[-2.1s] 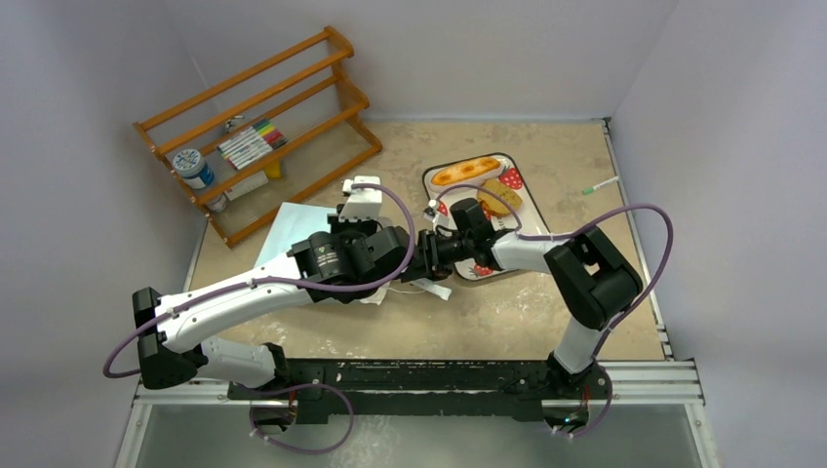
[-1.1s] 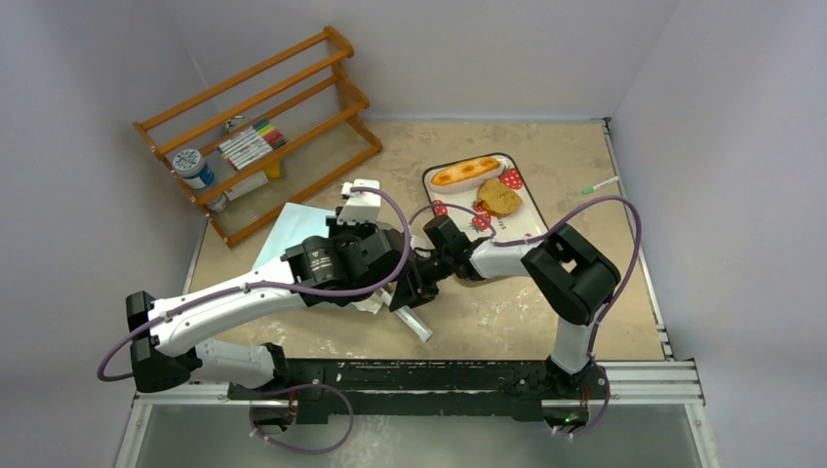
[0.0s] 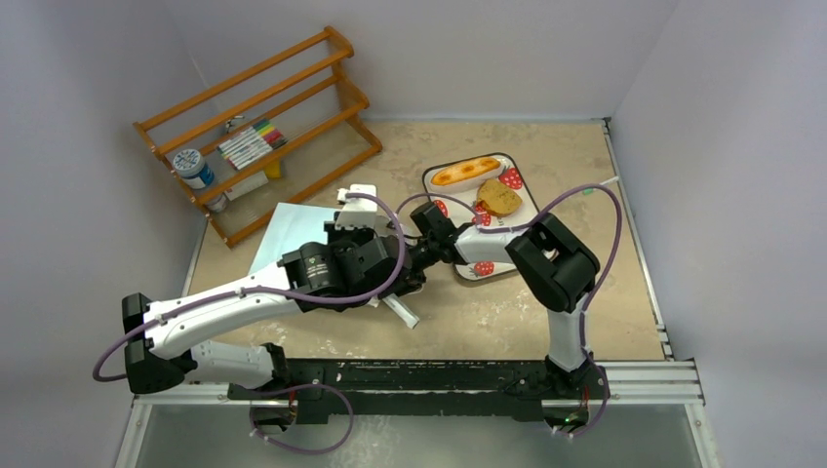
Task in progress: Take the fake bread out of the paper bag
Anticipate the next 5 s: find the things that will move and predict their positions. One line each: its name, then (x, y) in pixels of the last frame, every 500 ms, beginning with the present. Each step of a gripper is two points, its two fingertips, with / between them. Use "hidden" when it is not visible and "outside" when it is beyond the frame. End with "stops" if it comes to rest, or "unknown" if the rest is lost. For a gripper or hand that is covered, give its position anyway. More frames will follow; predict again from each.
white-handled metal tongs: (367, 281) (379, 283) (379, 290) (379, 293) (368, 281) (353, 282) (353, 284) (385, 276) (400, 280) (427, 287) (446, 277)
small bread slice: hidden hidden hidden hidden hidden hidden hidden hidden (357, 239) (373, 237) (410, 219)
robot's left gripper: (347, 229)/(349, 229) (328, 232)/(330, 232) (325, 233)/(328, 233) (330, 230)/(333, 230) (336, 229)/(339, 229) (339, 230)/(342, 230) (338, 232)/(340, 232) (327, 233)/(329, 233) (328, 232)/(330, 232) (327, 231)/(329, 230) (310, 227)/(313, 227)
robot's right gripper: (380, 297)/(386, 299) (388, 299)/(393, 300) (392, 302)/(397, 304) (391, 308)/(399, 310) (378, 296)/(386, 299) (365, 298)/(373, 301) (370, 302)/(370, 302) (394, 293)/(395, 293) (411, 296)/(412, 296) (433, 305)/(434, 305) (448, 298)/(450, 298)

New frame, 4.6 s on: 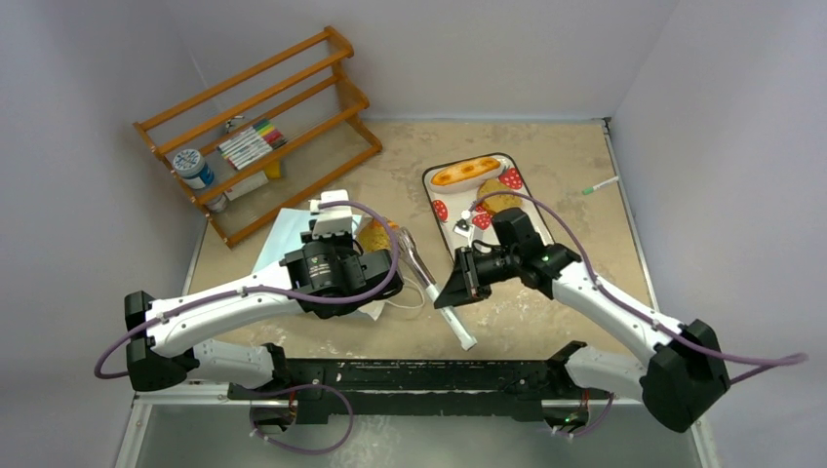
white-handled metal tongs: (434, 288) (451, 273) (456, 265) (462, 258) (466, 255) (470, 260) (474, 268) (478, 276) (478, 276) (464, 271) (424, 295)
small bread slice: (377, 237) (421, 212) (433, 210) (444, 207) (451, 208) (453, 212) stops
robot's left gripper: (323, 231)/(325, 231) (306, 226)/(308, 225) (309, 226)/(311, 226) (309, 226)/(311, 226) (313, 226)/(316, 226) (314, 226)/(317, 226) (315, 227)/(318, 227) (316, 227)/(318, 227) (318, 225)/(320, 225) (336, 237)/(338, 237) (349, 240)/(352, 241)
robot's right gripper: (437, 305)/(438, 305) (451, 290)/(453, 291) (462, 251)/(464, 253) (459, 252)/(461, 254) (461, 265)/(465, 270) (467, 267)/(473, 274) (472, 274)/(478, 282) (476, 285)/(483, 292) (479, 280)/(484, 285) (464, 283)/(469, 284) (427, 307)/(431, 307)

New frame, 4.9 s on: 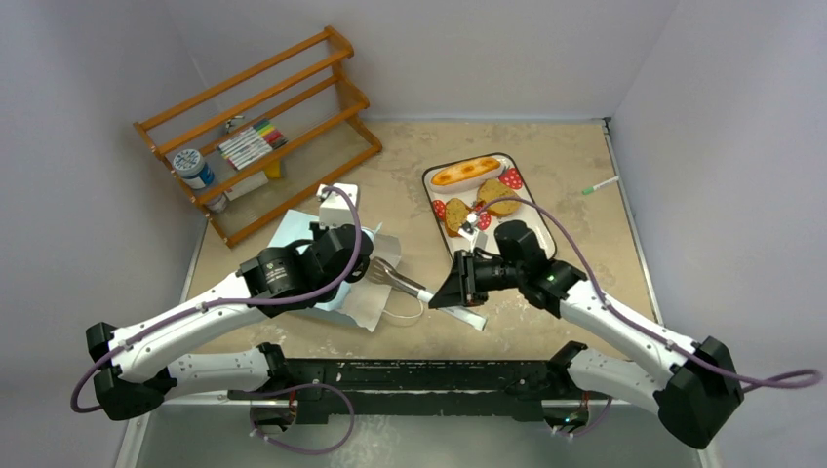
light blue paper bag: (332, 268) (331, 266) (330, 264) (329, 262) (329, 262) (329, 262) (328, 262) (326, 261) (327, 261) (345, 269) (354, 272)
white-handled metal tongs: (426, 295) (409, 294) (391, 293) (377, 292) (379, 294) (380, 296) (379, 295) (379, 293) (379, 294) (393, 296) (407, 296)
robot's left gripper: (349, 240)/(351, 240) (355, 243)/(357, 243) (358, 255)/(378, 258) (377, 288)/(401, 294) (369, 296)/(394, 302) (340, 279)/(366, 283) (343, 284)/(368, 290) (334, 277)/(355, 280) (348, 267)/(350, 267) (363, 283)/(365, 284) (374, 291)/(375, 292)
robot's right gripper: (430, 305)/(434, 305) (401, 310)/(406, 311) (386, 311)/(391, 312) (391, 304)/(396, 305) (393, 304)/(398, 305) (394, 305)/(399, 306) (392, 303)/(397, 304) (392, 303)/(396, 304) (392, 303)/(397, 304) (404, 305)/(409, 307) (417, 307)/(422, 309)

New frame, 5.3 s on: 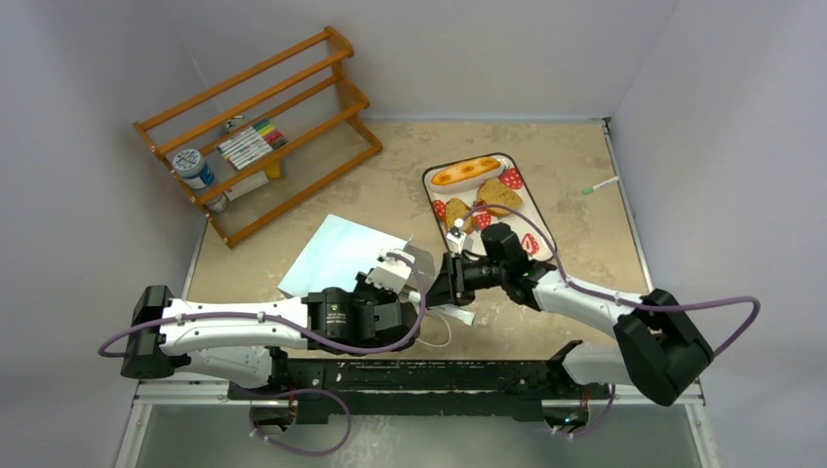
light blue paper bag: (355, 271) (355, 270) (358, 269) (360, 268) (362, 268) (357, 260) (344, 254) (334, 253) (332, 259) (336, 262) (340, 262)
white-handled metal tongs: (412, 297) (421, 306) (420, 309) (416, 309) (410, 300) (415, 285) (431, 268) (450, 253) (478, 236) (493, 222) (494, 225)
orange bagel: hidden hidden hidden hidden hidden hidden hidden (410, 216) (453, 198) (476, 193) (472, 199)
robot's left gripper: (374, 292)/(376, 292) (375, 289)/(376, 290) (379, 288)/(381, 289) (381, 288)/(383, 289) (384, 287)/(386, 288) (369, 274)/(371, 274) (356, 268)/(358, 268) (332, 259)/(334, 259) (338, 262)/(340, 262) (343, 263)/(345, 263) (348, 263)/(350, 264)
robot's right gripper: (421, 304)/(426, 306) (431, 316)/(437, 318) (430, 319)/(436, 322) (426, 318)/(432, 322) (417, 306)/(423, 310) (422, 299)/(424, 300) (436, 278)/(438, 279) (451, 260)/(455, 261) (478, 240)/(482, 243) (490, 229)/(494, 233) (491, 229)/(498, 238)

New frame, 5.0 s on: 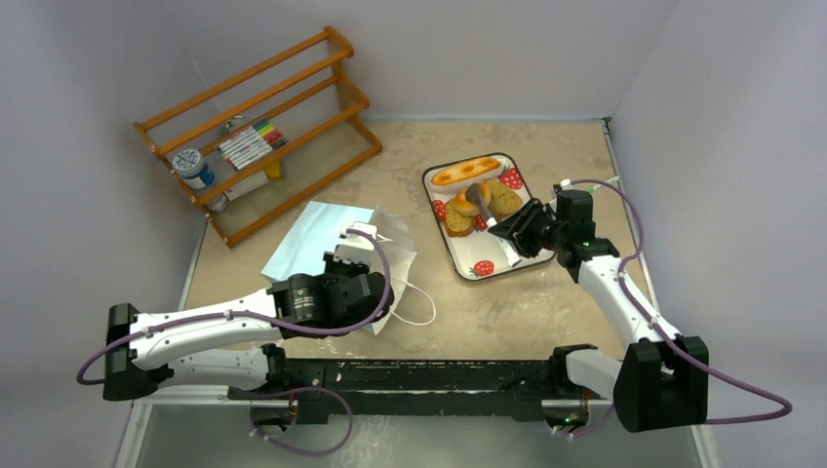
white-handled metal tongs: (494, 225) (501, 225) (502, 228) (504, 231) (508, 227) (506, 227) (492, 240) (478, 253) (452, 279) (429, 278) (406, 276)
robot's right gripper: (491, 230)/(499, 238) (500, 229)/(509, 239) (505, 230)/(514, 241) (507, 234)/(515, 242) (511, 229)/(520, 237) (516, 223)/(524, 229) (504, 232)/(511, 236) (486, 258)/(493, 259) (461, 284)/(467, 285) (435, 286)/(440, 288) (420, 283)/(425, 285)

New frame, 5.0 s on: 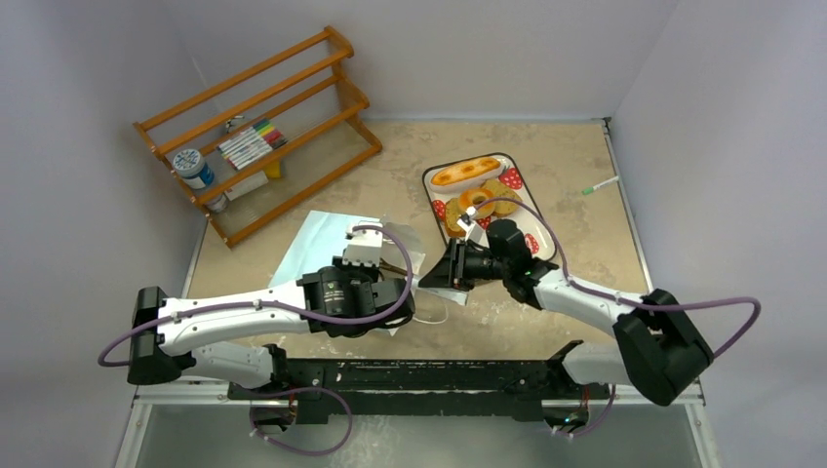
white-handled metal tongs: (404, 275) (393, 275) (379, 273) (366, 270) (362, 273) (371, 279) (388, 285) (406, 285) (401, 278) (383, 271) (375, 274)
robot's left gripper: (357, 272)/(359, 272) (362, 278)/(364, 278) (371, 277)/(373, 278) (374, 277)/(376, 278) (375, 278)/(376, 278) (362, 275)/(364, 275) (351, 273)/(353, 273) (344, 272)/(346, 272) (343, 272)/(345, 272) (362, 278)/(364, 278) (370, 281)/(372, 281)
robot's right gripper: (420, 283)/(425, 285) (410, 280)/(415, 283) (394, 272)/(400, 277) (384, 274)/(391, 279) (378, 278)/(382, 282) (386, 283)/(390, 287) (399, 285)/(403, 288) (416, 294)/(421, 296) (419, 294)/(424, 296) (396, 274)/(402, 276) (393, 277)/(400, 281)

